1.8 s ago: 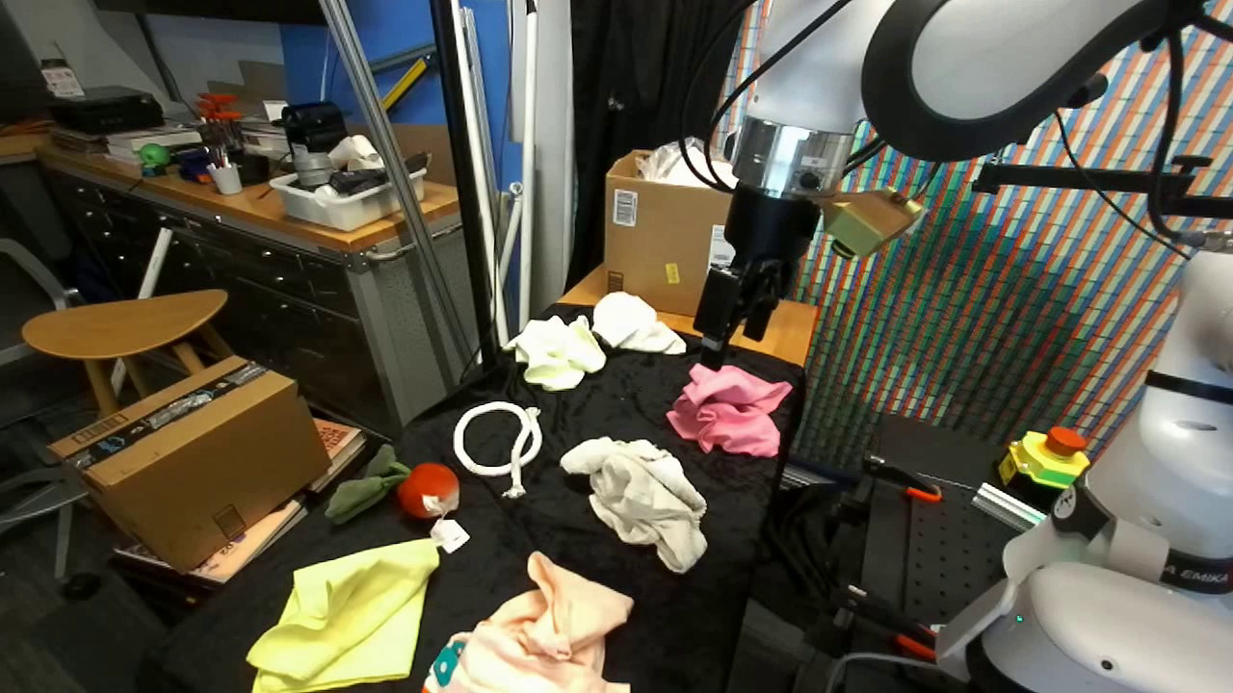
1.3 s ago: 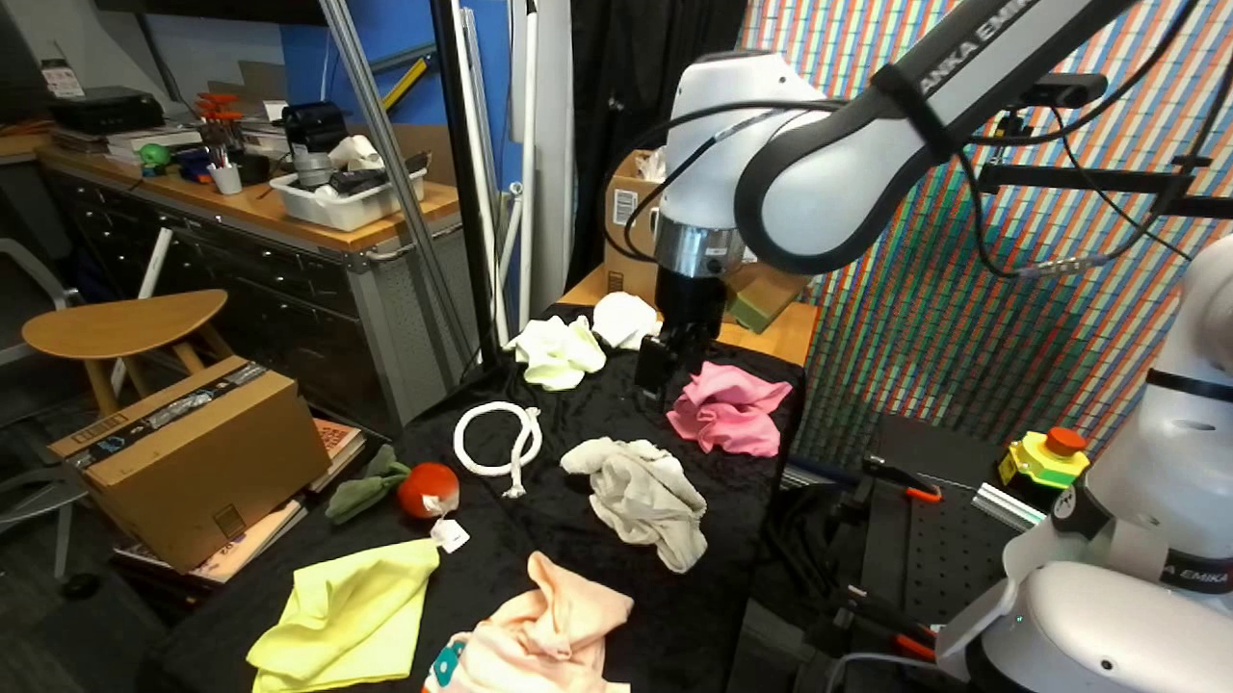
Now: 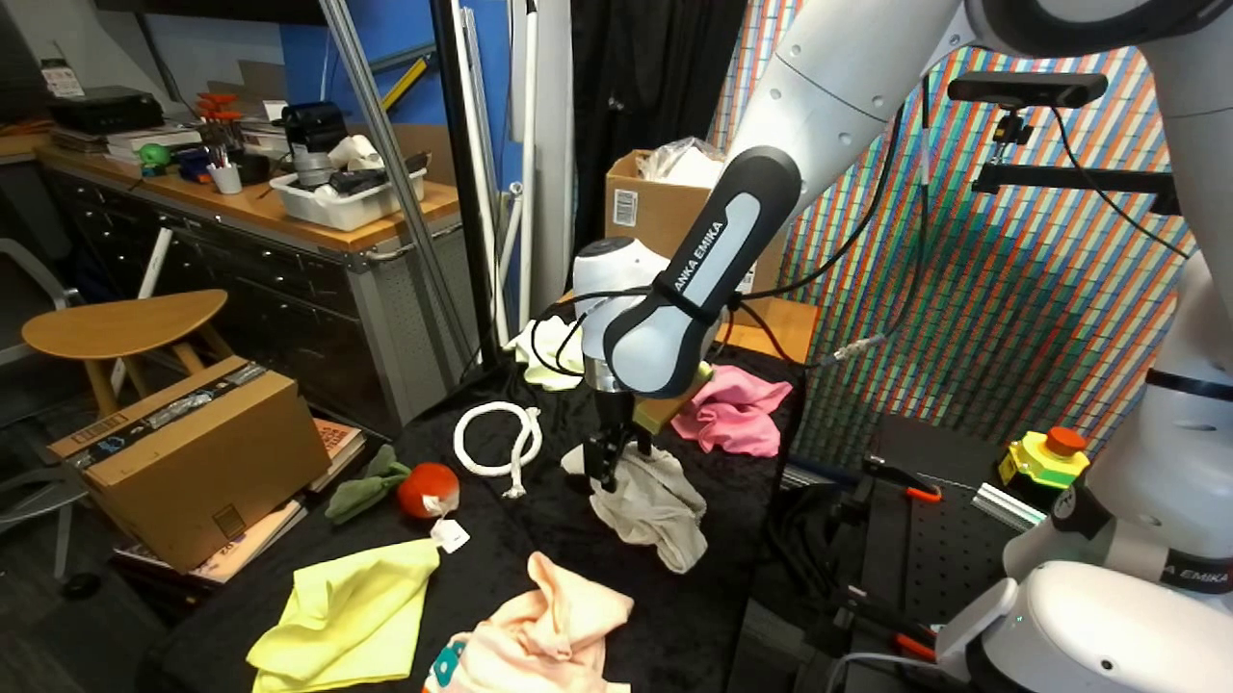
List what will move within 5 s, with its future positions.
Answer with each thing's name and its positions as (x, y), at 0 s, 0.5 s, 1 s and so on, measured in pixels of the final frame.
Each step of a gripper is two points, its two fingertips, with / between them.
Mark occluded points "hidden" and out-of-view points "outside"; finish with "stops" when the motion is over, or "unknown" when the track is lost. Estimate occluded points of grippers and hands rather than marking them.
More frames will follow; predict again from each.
beige cloth: (642, 497) (644, 498) (643, 499) (618, 486) (571, 458) (512, 422) (478, 410) (460, 415) (455, 425) (449, 436) (447, 439)
gripper: (642, 451)/(610, 486) (643, 467)/(620, 493) (628, 480)/(623, 486) (609, 467)/(605, 471) (547, 420)/(541, 423) (493, 371)/(486, 372) (461, 352)/(454, 350) (439, 367)/(431, 366) (459, 383)/(422, 379) (479, 397)/(419, 398) (461, 429)/(402, 453)

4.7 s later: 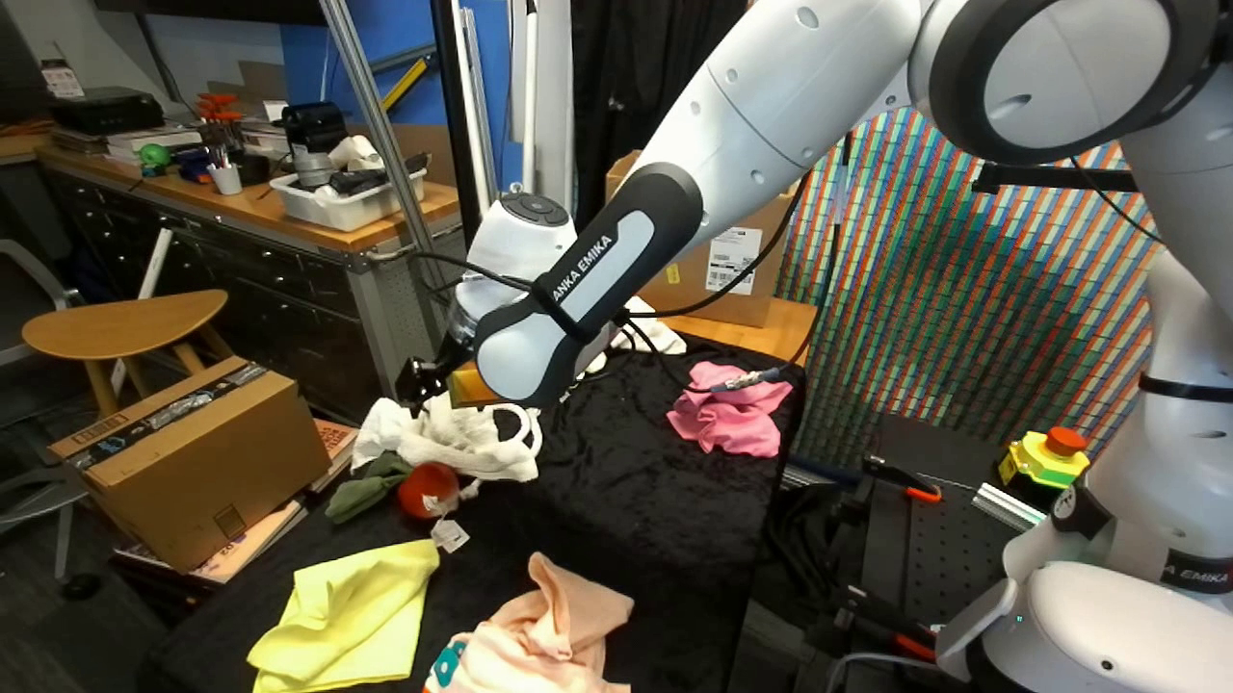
yellow cloth: (347, 620) (347, 620) (347, 620) (347, 620) (347, 620) (347, 620) (347, 620) (348, 617) (347, 612) (341, 535) (403, 410)
gripper: (476, 403)/(416, 410) (454, 442)/(397, 476) (440, 472)/(401, 530) (406, 491)/(393, 561) (368, 538)/(373, 611) (361, 553)/(368, 622) (361, 556)/(364, 600) (370, 562)/(370, 568) (358, 544)/(357, 547) (338, 426)/(337, 429) (417, 305)/(414, 306)

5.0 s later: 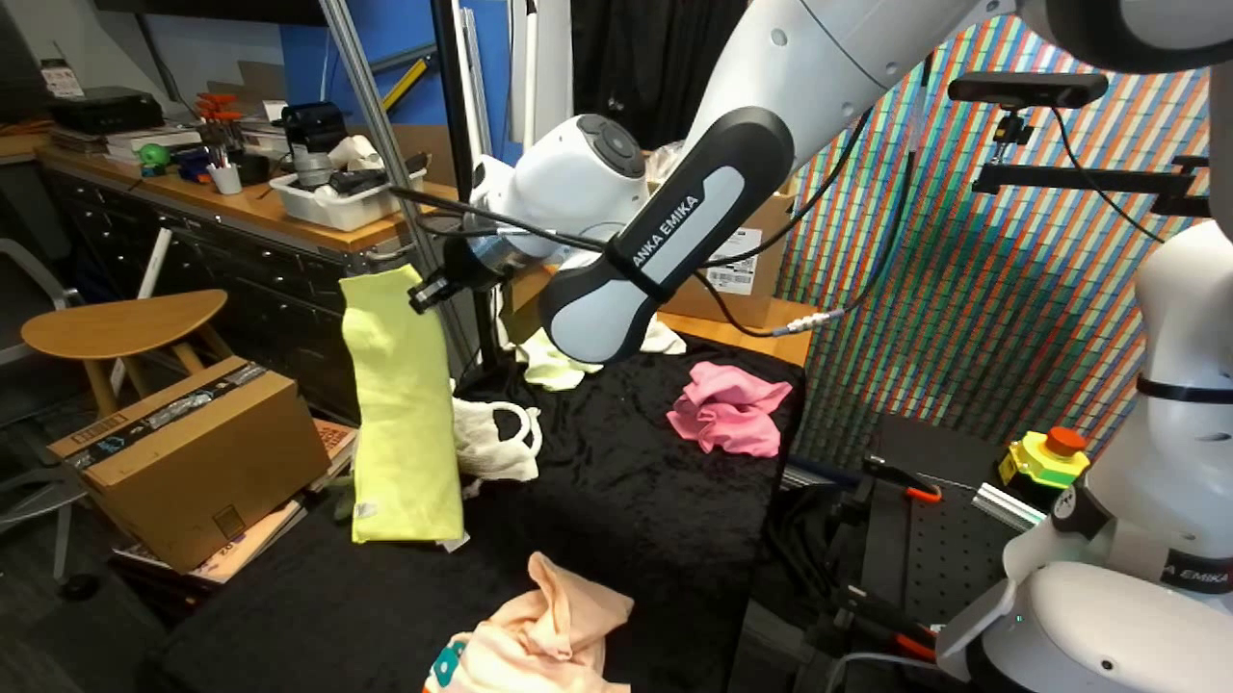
yellow cloth: (403, 410) (437, 403) (440, 441) (443, 452) stops
gripper: (417, 305)/(414, 306) (469, 295)/(466, 296) (484, 355)/(476, 362) (513, 351)/(482, 381) (544, 345)/(503, 381) (567, 333)/(526, 360) (567, 309)/(527, 326) (557, 324)/(519, 340) (557, 331)/(522, 350) (566, 326)/(532, 346) (569, 337)/(537, 356)

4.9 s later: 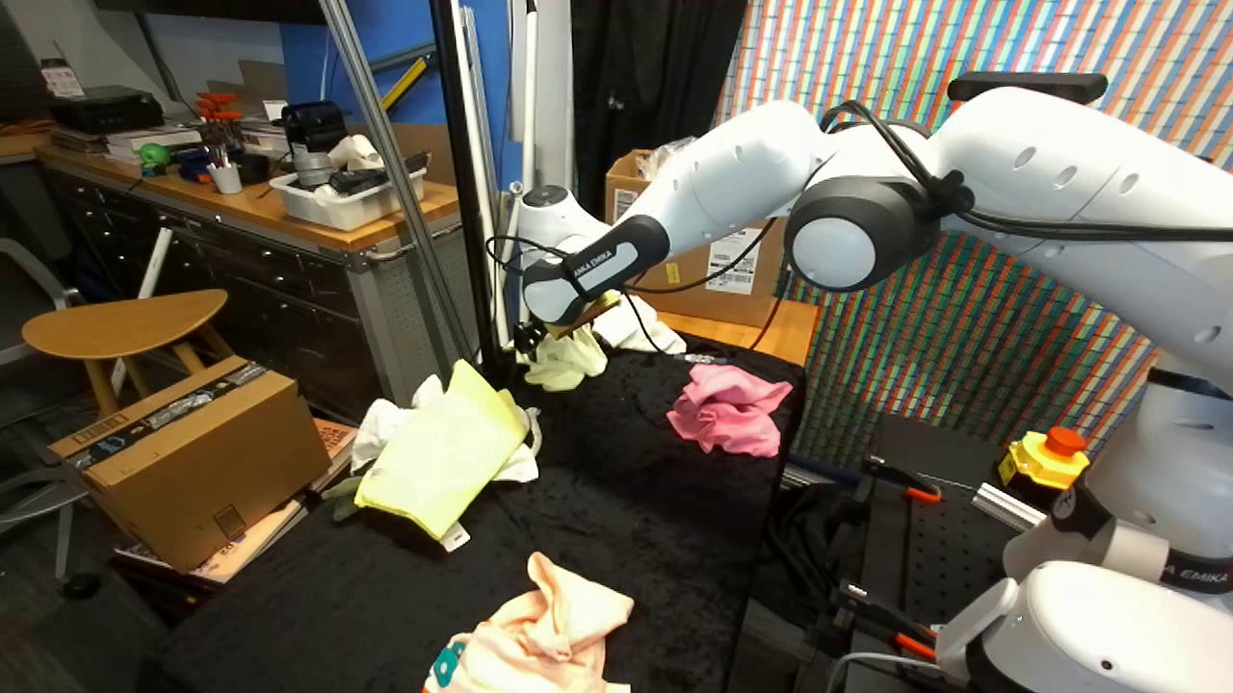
pale green cloth: (561, 354) (561, 356) (559, 358) (560, 363) (545, 368) (529, 366) (511, 385) (494, 406) (509, 429) stops
gripper: (569, 335)/(536, 356) (563, 346)/(548, 355) (554, 352)/(550, 354) (560, 358)/(556, 361) (543, 351)/(539, 353) (529, 340)/(525, 342) (489, 351)/(484, 355) (487, 368)/(481, 374) (508, 361)/(478, 384) (543, 342)/(500, 372) (594, 334)/(550, 355)

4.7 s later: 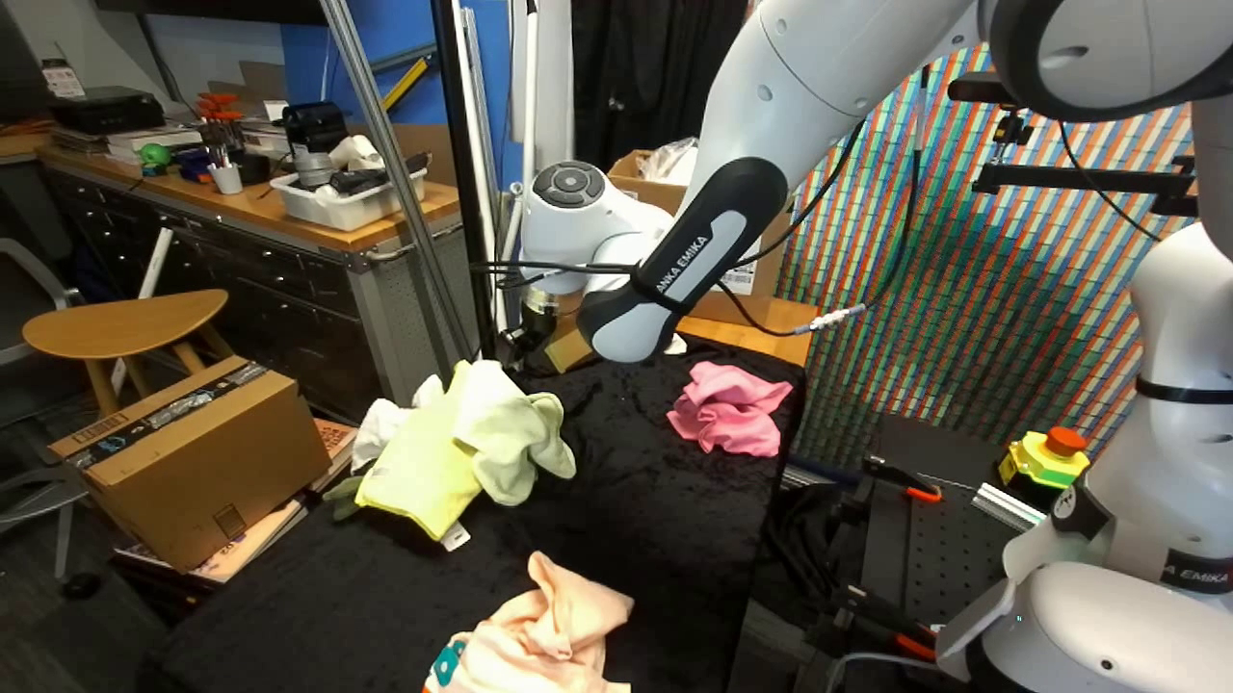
gripper: (561, 336)/(517, 364) (602, 331)/(557, 349) (619, 302)/(574, 308) (625, 296)/(582, 297) (627, 305)/(585, 301) (640, 319)/(601, 313) (638, 323)/(600, 316) (634, 323)/(598, 316) (645, 323)/(610, 317) (644, 325)/(608, 321) (636, 329)/(605, 325)

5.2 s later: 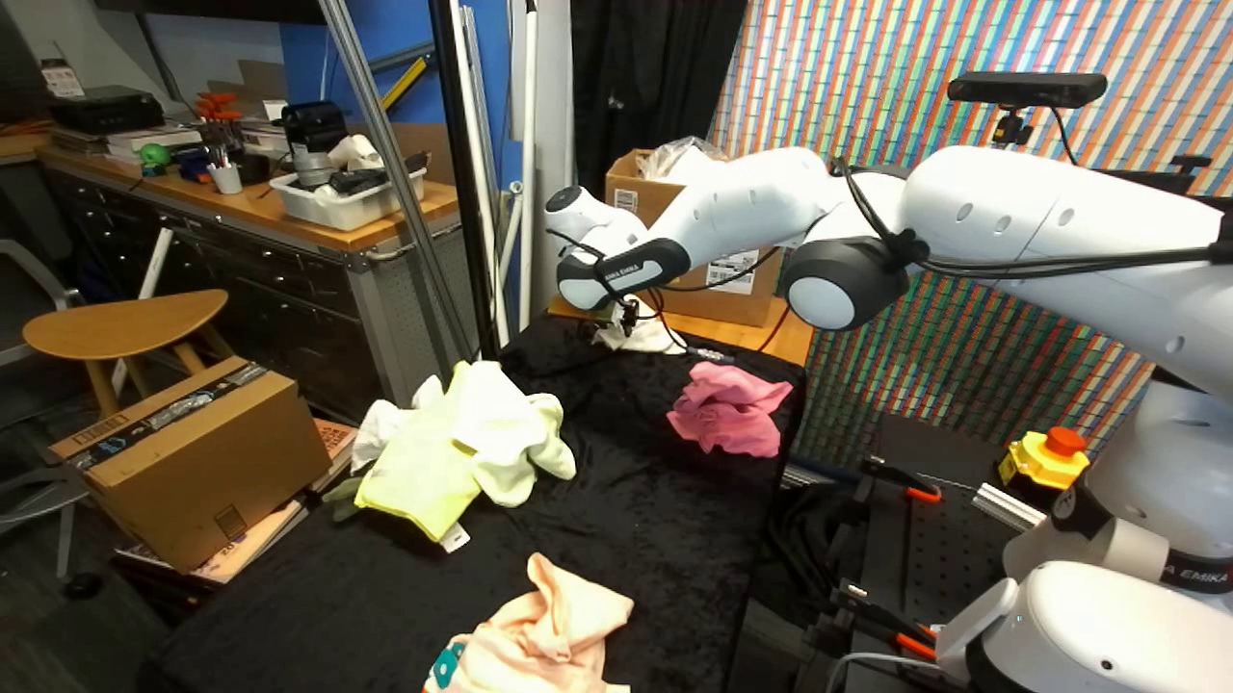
white cloth: (638, 329) (635, 328) (621, 331) (609, 333) (599, 338) (587, 346) (549, 366) (534, 399) (532, 418) (532, 427) (532, 436)
gripper: (631, 330)/(608, 326) (619, 330)/(616, 330) (598, 328)/(594, 328) (584, 322)/(580, 322) (574, 329)/(570, 329) (562, 331)/(558, 332) (542, 344)/(537, 346) (507, 381)/(503, 385) (519, 389)/(497, 417) (583, 381)/(548, 423) (676, 366)/(648, 410)

